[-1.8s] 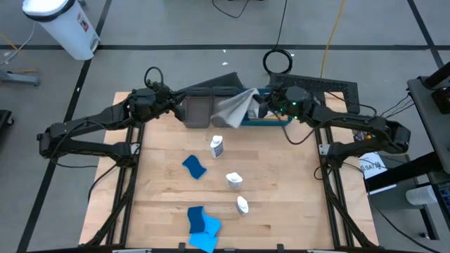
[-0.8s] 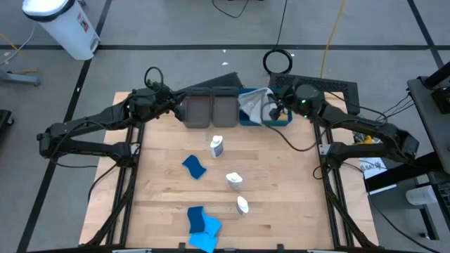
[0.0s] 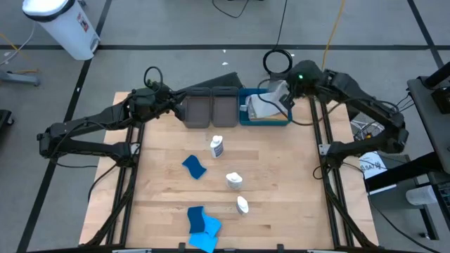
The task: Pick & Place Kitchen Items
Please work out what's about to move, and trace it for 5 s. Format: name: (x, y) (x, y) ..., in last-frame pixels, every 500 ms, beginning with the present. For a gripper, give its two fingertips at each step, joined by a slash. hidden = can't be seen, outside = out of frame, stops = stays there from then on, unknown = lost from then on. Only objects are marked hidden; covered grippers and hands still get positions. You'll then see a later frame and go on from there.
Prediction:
light grey towel: (269, 100) (262, 103) (249, 99) (247, 99) (255, 96) (267, 93) (264, 98) (262, 102) (264, 103) stops
robot's left gripper: (186, 91)/(187, 92) (186, 91)/(187, 91) (186, 91)/(187, 91) (186, 91)/(187, 92) (186, 91)/(187, 92) (186, 91)/(187, 92) (186, 91)/(187, 92) (186, 91)/(187, 92) (186, 91)/(187, 92) (187, 92)/(187, 93) (191, 108)/(192, 109)
robot's right gripper: (288, 87)/(288, 87) (279, 91)/(279, 91) (258, 89)/(258, 89) (249, 89)/(249, 89) (262, 88)/(262, 88) (274, 80)/(274, 80) (250, 97)/(250, 97) (278, 100)/(278, 100) (277, 98)/(281, 96) (267, 101)/(274, 94) (268, 124)/(272, 114)

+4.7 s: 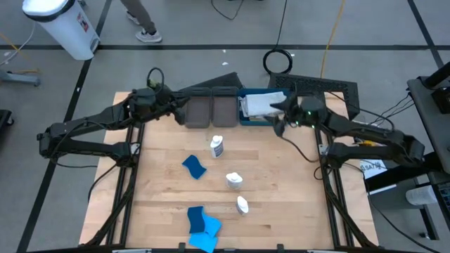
white bottle with blue label: (217, 147) (217, 147) (217, 147) (218, 147) (223, 145) (223, 139) (225, 139) (225, 136) stops
robot's left gripper: (189, 97)/(190, 98) (192, 120)/(192, 121) (202, 155)/(202, 156) (213, 152)/(217, 159) (221, 148)/(226, 156) (220, 142)/(225, 151) (223, 142)/(228, 152) (220, 136)/(226, 144) stops
robot's right gripper: (264, 114)/(269, 105) (268, 126)/(272, 116) (266, 128)/(269, 119) (266, 129)/(269, 119) (266, 129)/(269, 119) (266, 129)/(269, 119) (266, 129)/(269, 119) (263, 130)/(266, 120) (258, 130)/(261, 121) (247, 127)/(249, 117) (228, 129)/(229, 119)

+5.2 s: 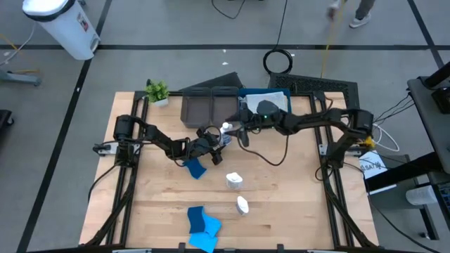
white bottle with blue label: (226, 134) (226, 134) (225, 131) (223, 112) (221, 92) stops
robot's right gripper: (225, 131)/(225, 121) (223, 129)/(224, 122) (223, 124)/(223, 121) (220, 101)/(221, 98) (221, 84)/(222, 81) (222, 84)/(224, 81) (221, 86)/(225, 80) (219, 90)/(225, 80) (229, 102)/(233, 91) (246, 132)/(247, 120) (255, 185)/(251, 173)

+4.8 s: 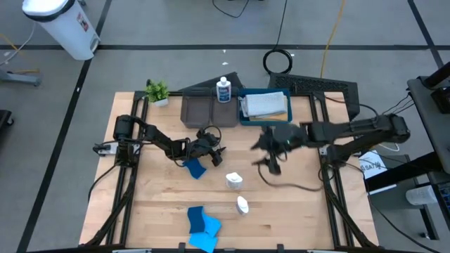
white bottle with blue label: (242, 206) (242, 206) (242, 206) (241, 204) (238, 197) (236, 191) stops
robot's left gripper: (221, 139)/(226, 147) (220, 141)/(226, 149) (221, 145)/(226, 153) (220, 152)/(225, 160) stops
robot's right gripper: (252, 162)/(251, 150) (266, 220)/(258, 209) (254, 229)/(249, 219) (249, 234)/(246, 223) (244, 220)/(243, 209) (243, 207)/(243, 196) (245, 204)/(246, 192) (234, 195)/(235, 184) (235, 197)/(235, 186) (235, 193)/(237, 181) (230, 190)/(231, 180)

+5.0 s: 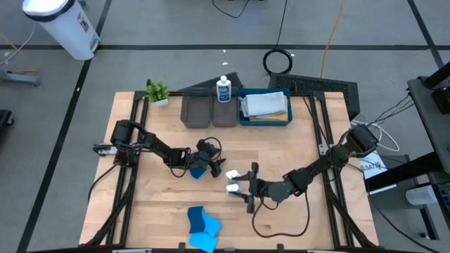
robot's right gripper: (230, 190)/(231, 180) (230, 190)/(231, 180) (230, 190)/(231, 179) (230, 190)/(231, 179) (230, 190)/(231, 179) (230, 190)/(231, 179) (230, 190)/(231, 180) (230, 188)/(231, 183) (230, 188)/(231, 183) (230, 189)/(231, 184) (231, 194)/(231, 189)

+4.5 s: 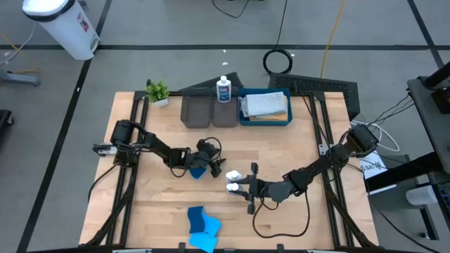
white bottle with blue label: (235, 190) (236, 192) (238, 194) (238, 179) (238, 137) (231, 111) (226, 103) (226, 99) stops
robot's left gripper: (220, 151)/(225, 160) (220, 152)/(225, 160) (220, 152)/(225, 160) (220, 152)/(225, 161) (200, 138)/(203, 150) (180, 139)/(181, 151) stops
robot's right gripper: (230, 189)/(231, 184) (231, 194)/(231, 189) (238, 193)/(237, 188) (245, 173)/(244, 168) (245, 124)/(245, 119) (236, 93)/(237, 89) (223, 90)/(224, 86) (222, 89)/(224, 86) (222, 92)/(223, 89) stops

